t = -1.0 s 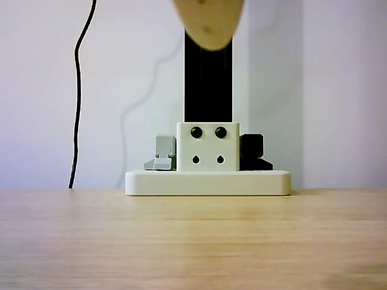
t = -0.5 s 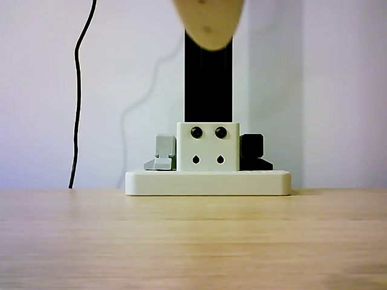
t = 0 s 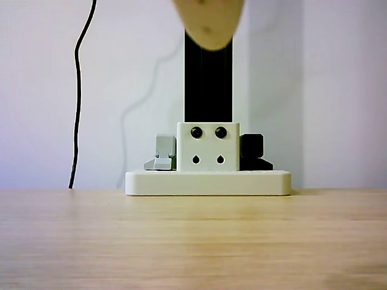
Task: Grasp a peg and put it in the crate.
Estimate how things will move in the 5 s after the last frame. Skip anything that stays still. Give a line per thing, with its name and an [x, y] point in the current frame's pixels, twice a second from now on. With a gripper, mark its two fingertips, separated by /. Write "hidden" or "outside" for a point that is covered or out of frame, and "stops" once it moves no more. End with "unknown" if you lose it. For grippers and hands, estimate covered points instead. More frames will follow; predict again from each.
blue clothes peg: hidden hidden hidden [231, 257] [212, 257] [222, 257] [231, 256] hidden hidden [220, 28] [219, 91]
white robot gripper: [210, 43]/[213, 50] [230, 176]/[247, 188] [228, 83]/[249, 96] [214, 139]/[246, 142] [176, 199]/[249, 195] [189, 230]/[252, 227] [203, 260]/[256, 258] outside outside [209, 19]/[241, 29] [208, 83]/[240, 93]

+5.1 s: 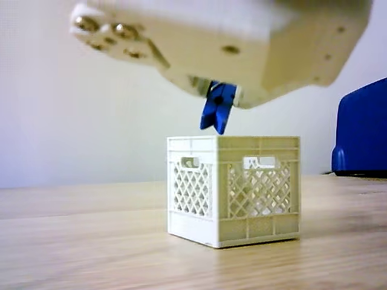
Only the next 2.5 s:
blue clothes peg: [219, 104] [225, 128] [232, 153] [276, 173] hidden hidden
white robot gripper: [207, 96]/[240, 106] [213, 70]/[241, 81] [218, 43]/[242, 56] [223, 22]/[243, 36] outside outside

